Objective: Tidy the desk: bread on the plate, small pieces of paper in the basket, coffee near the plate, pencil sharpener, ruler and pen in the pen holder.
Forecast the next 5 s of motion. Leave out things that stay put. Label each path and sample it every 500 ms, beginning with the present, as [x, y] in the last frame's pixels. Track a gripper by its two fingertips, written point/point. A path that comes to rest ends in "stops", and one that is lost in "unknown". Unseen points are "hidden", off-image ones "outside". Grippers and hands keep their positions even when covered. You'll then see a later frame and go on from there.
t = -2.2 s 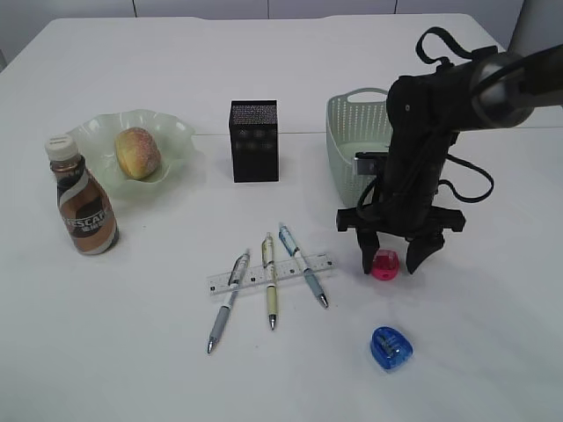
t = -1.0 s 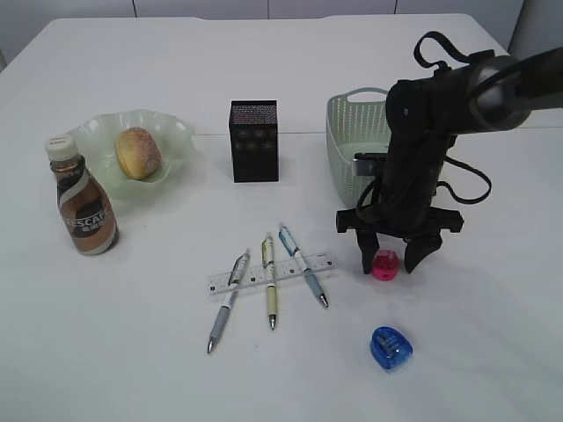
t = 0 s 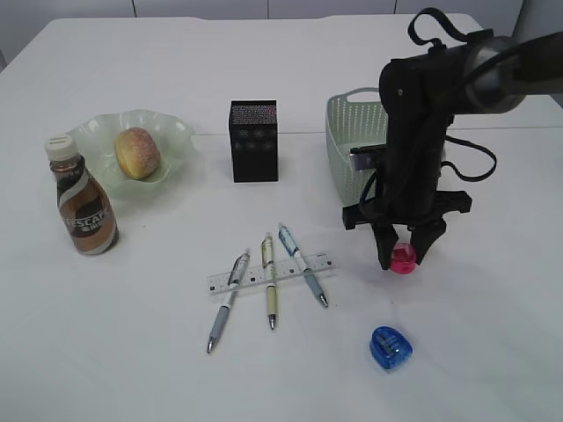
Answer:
pink pencil sharpener: [403, 258] [355, 229] hidden hidden hidden hidden [257, 76] [256, 79] [254, 78] [253, 75] hidden
robot's right gripper: [387, 266]/[411, 261] [338, 234]/[359, 225] [284, 149]/[305, 142] [250, 73]/[271, 68] [239, 76]/[259, 71] [237, 84]/[257, 79] [246, 82]/[266, 78] [243, 83]/[262, 79] [243, 86]/[262, 82] [241, 81]/[261, 77] [242, 87]/[262, 82]

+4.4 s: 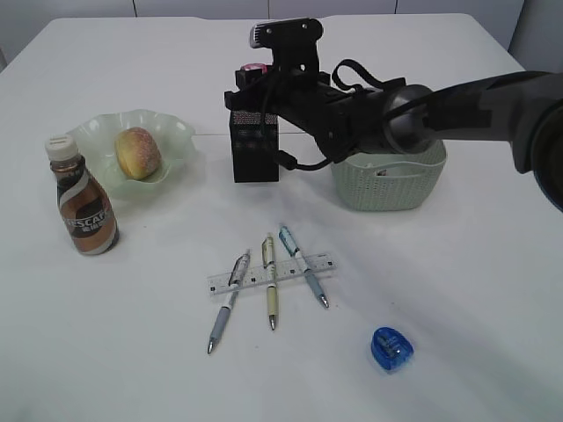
robot's right gripper: [241, 78]/[261, 74] [242, 87]/[261, 82] [247, 89]/[269, 86] [246, 93]/[271, 89] [249, 75]/[275, 71] [283, 53]/[314, 49] [331, 105]/[366, 98] [367, 186]/[404, 179] [414, 332]/[455, 313] [379, 348]/[416, 329] [368, 340]/[403, 321]

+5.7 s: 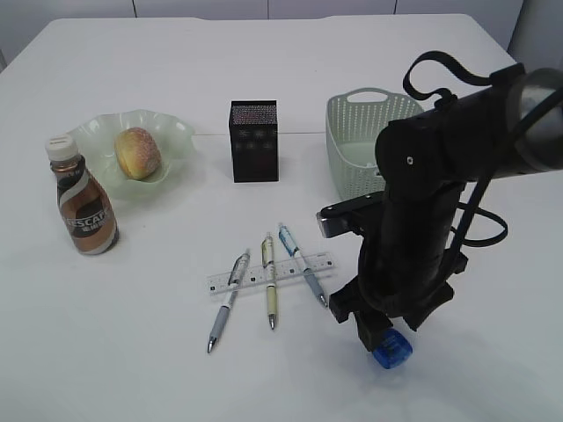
blue pencil sharpener: [391, 347] [392, 348] [395, 349] [395, 348] [375, 293] [340, 196] [304, 98] [305, 63] [294, 65] [281, 76] [273, 74]
robot's right gripper: [368, 346]/[405, 328] [372, 356]/[408, 337] [376, 373]/[411, 354] [376, 372]/[410, 354] [380, 367]/[403, 355] [343, 235]/[368, 225] [294, 116]/[317, 104] [295, 74]/[317, 68] [275, 79]/[294, 74] [269, 87]/[289, 83] [260, 83]/[279, 80]

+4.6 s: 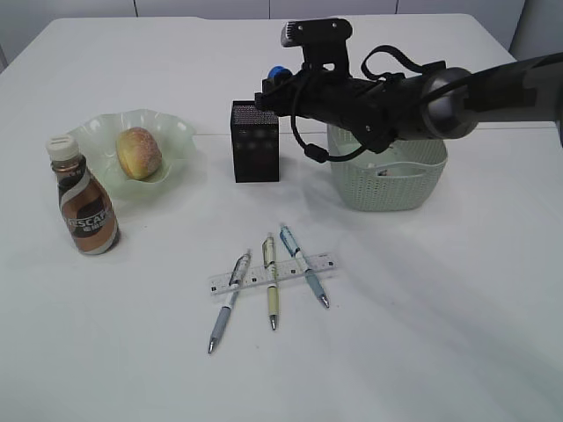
blue pencil sharpener: [280, 77] [271, 75] [263, 77] [260, 79] [259, 81] hidden hidden hidden hidden hidden hidden
robot's right gripper: [267, 88]/[287, 84] [257, 83]/[275, 79] [251, 89]/[270, 84] [248, 90]/[266, 85] [247, 92]/[267, 85] [246, 90]/[270, 83] [273, 81]/[299, 76] [320, 77]/[349, 65] [345, 131]/[369, 116] [284, 174]/[308, 163] [267, 184]/[293, 172]

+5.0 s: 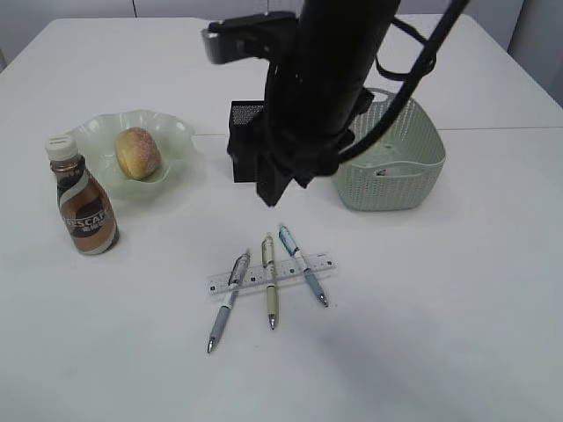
robot's left gripper: outside outside outside [30, 204]/[52, 218] [126, 192]/[144, 209] [163, 216]/[184, 239] [236, 246]/[254, 276] [280, 242]/[298, 277] [286, 244]/[303, 279] [294, 243]/[311, 277] [287, 255]/[302, 289]
robot's right gripper: [266, 194]/[293, 179] [264, 237]/[293, 213] [309, 168]/[341, 148] [455, 113]/[492, 106] [515, 105]/[554, 102] [510, 109]/[549, 107] [503, 123]/[541, 121] stops

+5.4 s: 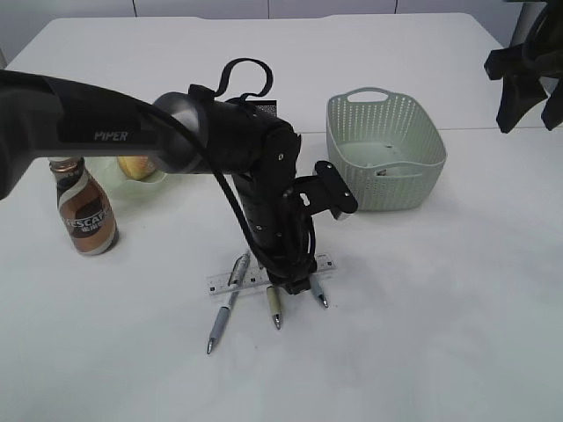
clear plastic ruler: [271, 273] [270, 273] [272, 268] [275, 263] [265, 250] [252, 219] [238, 188] [221, 163] [203, 137] [200, 132] [200, 132]
robot's left gripper: [287, 257]/[302, 291] [290, 261]/[300, 285] [291, 268]/[299, 286] [291, 271]/[299, 288] [297, 232]/[310, 246] [262, 203]/[281, 210] [247, 159]/[267, 160] [222, 124]/[242, 124] [216, 122]/[236, 122] [213, 122]/[234, 122] [212, 115]/[232, 115]

